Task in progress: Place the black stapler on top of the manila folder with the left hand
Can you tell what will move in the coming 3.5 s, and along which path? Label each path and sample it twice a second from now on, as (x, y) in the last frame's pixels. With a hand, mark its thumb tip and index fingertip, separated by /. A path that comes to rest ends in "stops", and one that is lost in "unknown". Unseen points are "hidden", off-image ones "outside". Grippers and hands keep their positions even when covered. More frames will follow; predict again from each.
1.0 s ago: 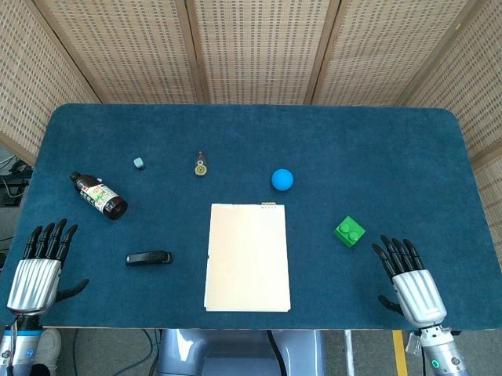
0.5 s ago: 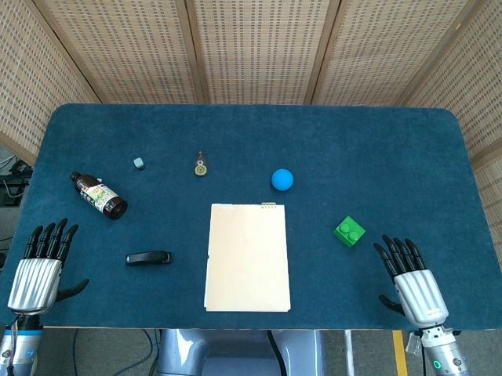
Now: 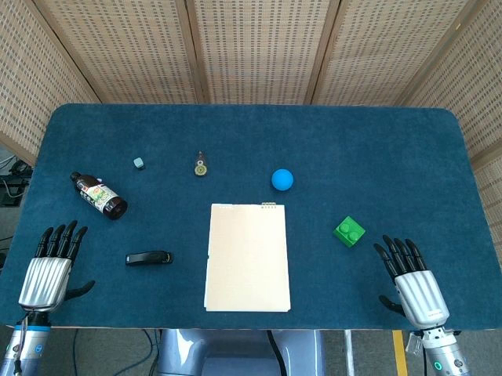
black stapler: (149, 258) (149, 258) (149, 258) (156, 253) (179, 246) (214, 245) (233, 252) (235, 252)
left robot hand: (94, 281)/(86, 227) (118, 273)/(117, 233) (146, 270)/(146, 237) (163, 266)/(165, 241) (186, 259)/(193, 239) (222, 255)/(230, 234) (243, 260)/(251, 242) (248, 255)/(260, 222)
right robot hand: (380, 296)/(375, 244) (380, 296)/(376, 244) (383, 295)/(379, 242) (384, 294)/(382, 241) (387, 293)/(386, 239) (391, 291)/(392, 236) stops

